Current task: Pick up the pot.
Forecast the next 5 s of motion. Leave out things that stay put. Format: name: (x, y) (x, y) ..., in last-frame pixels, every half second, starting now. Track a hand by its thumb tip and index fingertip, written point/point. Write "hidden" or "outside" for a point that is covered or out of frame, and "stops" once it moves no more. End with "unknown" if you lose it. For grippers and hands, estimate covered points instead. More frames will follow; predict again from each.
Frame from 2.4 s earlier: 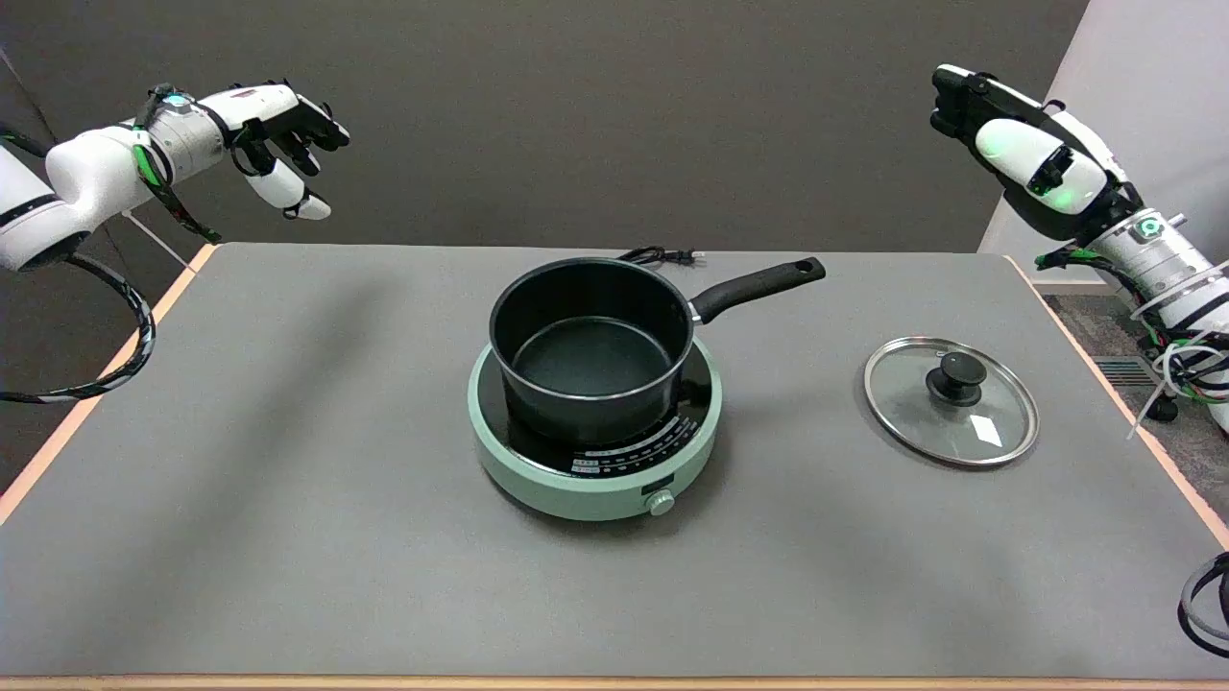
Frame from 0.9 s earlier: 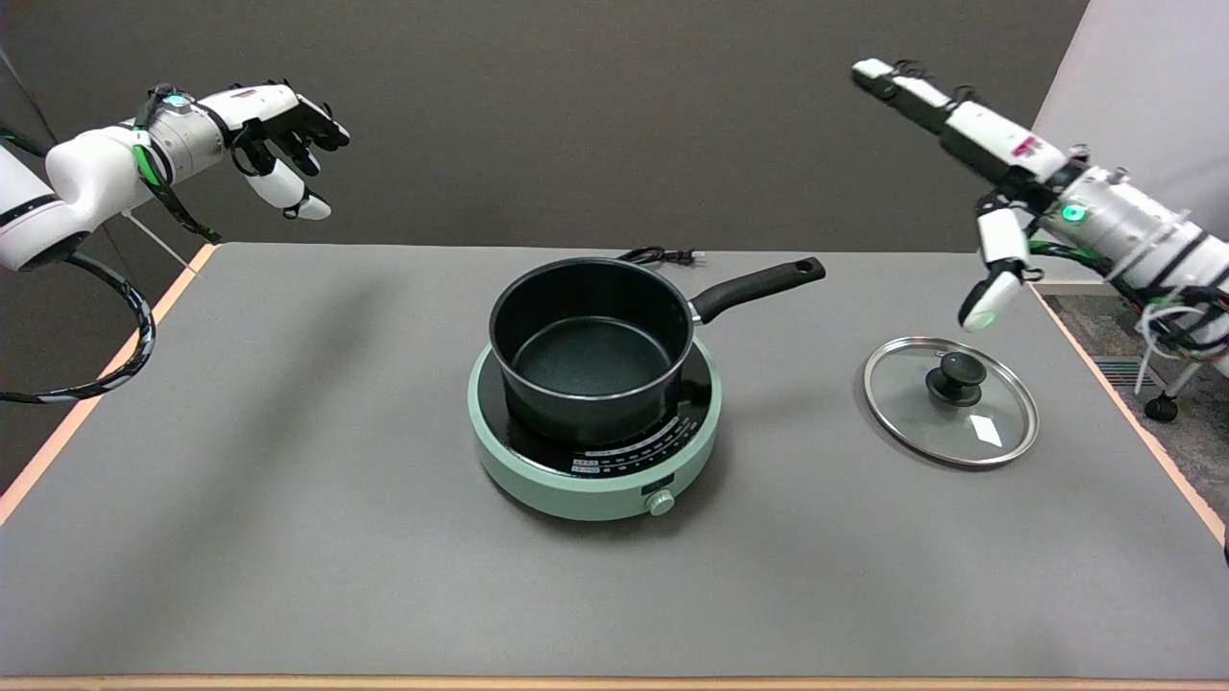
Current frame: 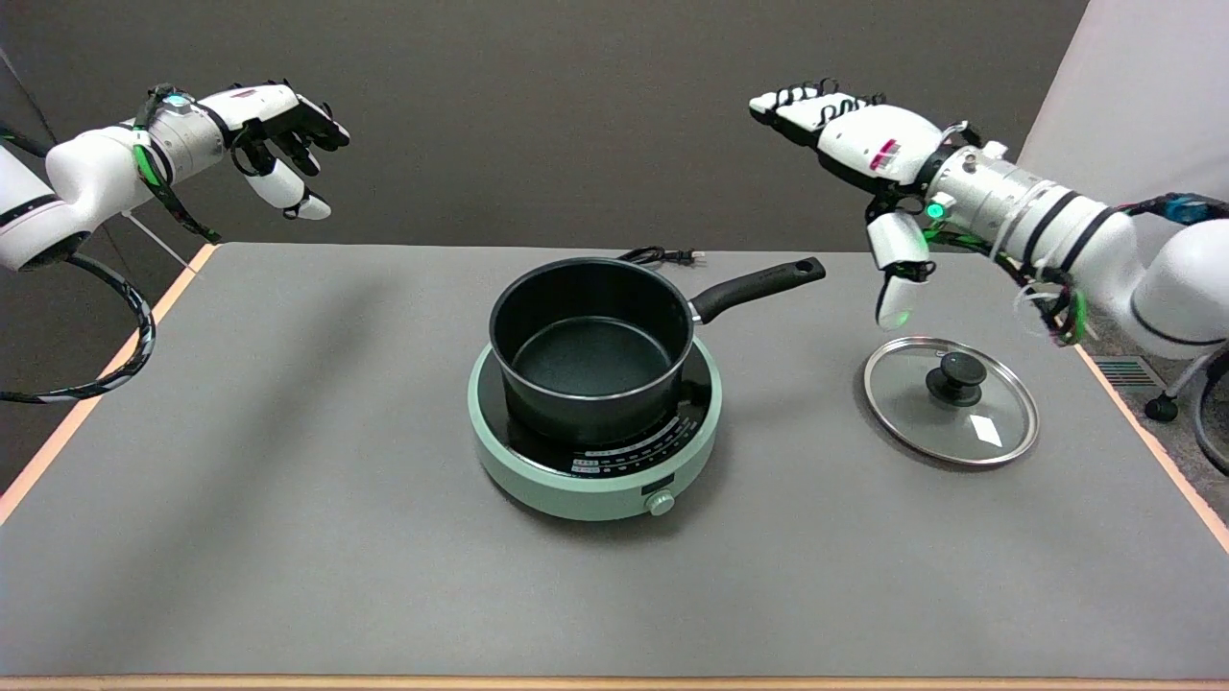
right robot hand: (887, 324)/(753, 106) (838, 335)/(726, 107) (797, 352)/(710, 121) (777, 371)/(710, 154) (770, 381)/(700, 173) (759, 390)/(682, 190) (745, 390)/(671, 201) (732, 384)/(666, 205) (734, 380)/(678, 239) (735, 380)/(693, 268) (735, 382)/(712, 284)

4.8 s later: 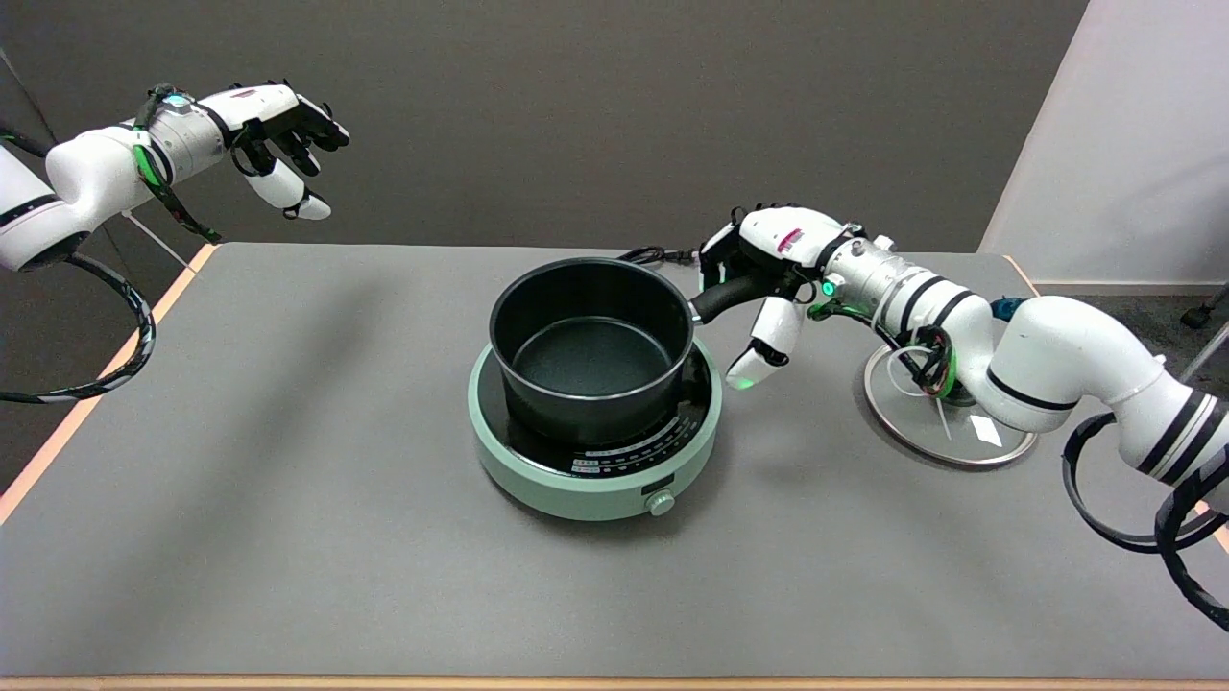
black saucepan: (611, 347) (611, 347) (613, 347) (613, 347) (613, 347) (615, 346) (619, 342) (624, 336) (633, 323) (651, 310) (668, 301)
right robot hand: (735, 382)/(705, 280) (734, 377)/(723, 289) (729, 355)/(736, 295) (729, 329)/(741, 298) (739, 318)/(743, 299) (736, 325)/(745, 303) (737, 327)/(747, 304) (742, 324)/(750, 300) (756, 313)/(757, 294) (768, 307)/(771, 290) (761, 303)/(783, 289)

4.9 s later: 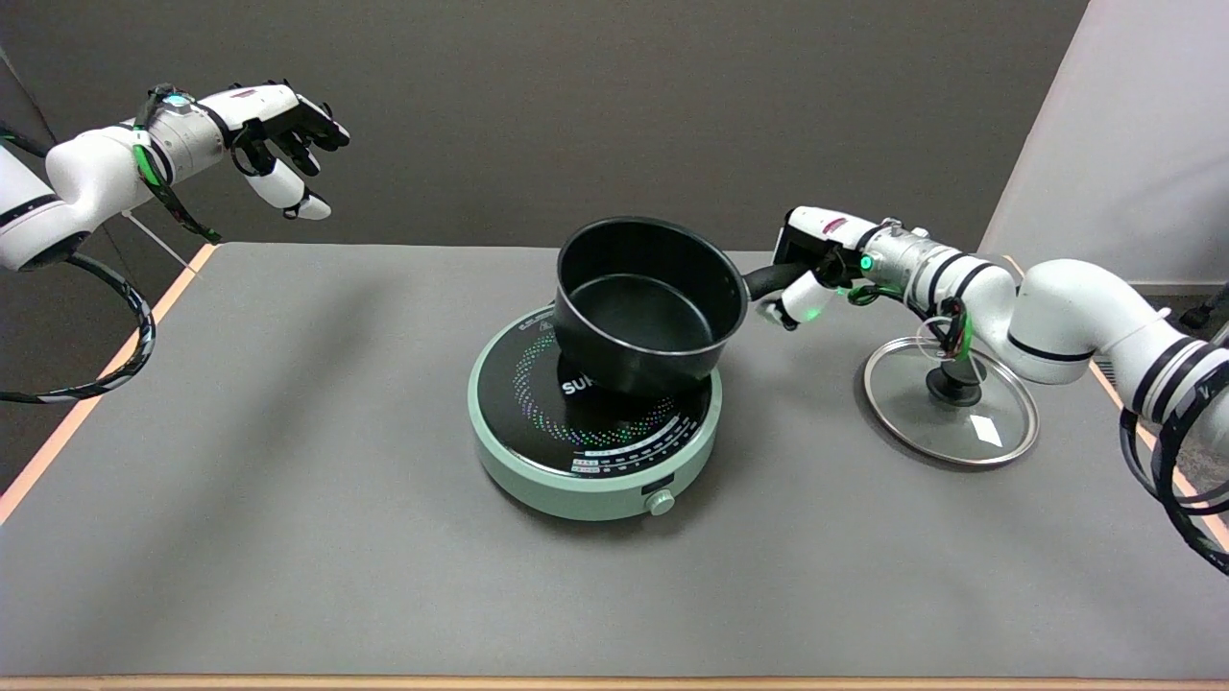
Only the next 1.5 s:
black saucepan: (666, 305) (674, 286) (678, 284) (689, 253)
right robot hand: (761, 305)/(782, 290) (762, 296)/(791, 286) (766, 294)/(795, 286) (783, 273)/(812, 261)

